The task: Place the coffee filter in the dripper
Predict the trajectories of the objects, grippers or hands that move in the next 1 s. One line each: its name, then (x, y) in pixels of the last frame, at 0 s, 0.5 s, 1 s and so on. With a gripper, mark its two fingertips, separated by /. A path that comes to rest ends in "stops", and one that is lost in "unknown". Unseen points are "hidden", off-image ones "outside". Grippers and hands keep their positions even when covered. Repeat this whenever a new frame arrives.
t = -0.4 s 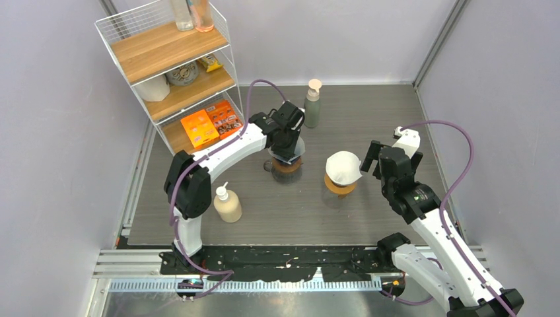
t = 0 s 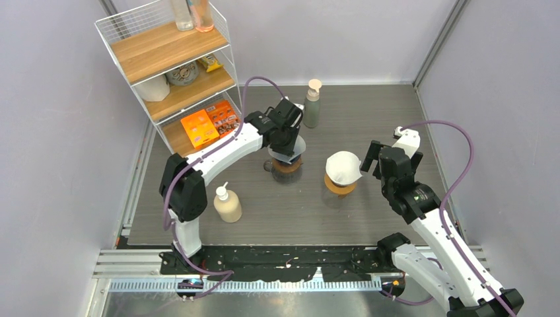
robot's left gripper: (288, 153)/(292, 154) (287, 143)/(291, 144) (217, 122)/(247, 122)

